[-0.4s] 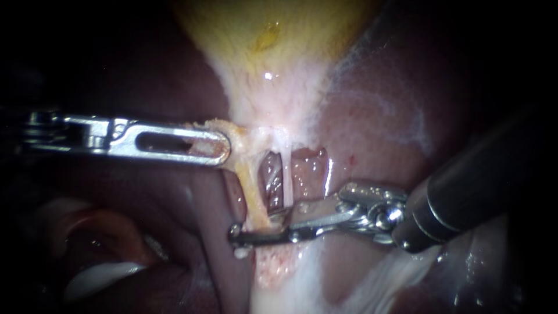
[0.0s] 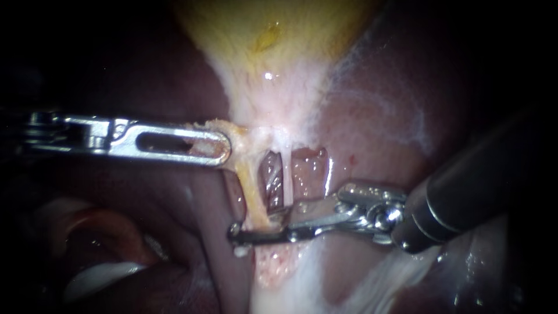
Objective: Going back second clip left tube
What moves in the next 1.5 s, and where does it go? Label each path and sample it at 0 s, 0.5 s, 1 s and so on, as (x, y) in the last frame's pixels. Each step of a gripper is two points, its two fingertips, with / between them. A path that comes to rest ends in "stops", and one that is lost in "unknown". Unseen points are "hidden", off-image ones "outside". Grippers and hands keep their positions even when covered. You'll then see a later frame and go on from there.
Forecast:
right gripper: (230, 236)/(234, 227) (231, 248)/(248, 197) (275, 230)/(284, 180) (327, 202)/(330, 147)

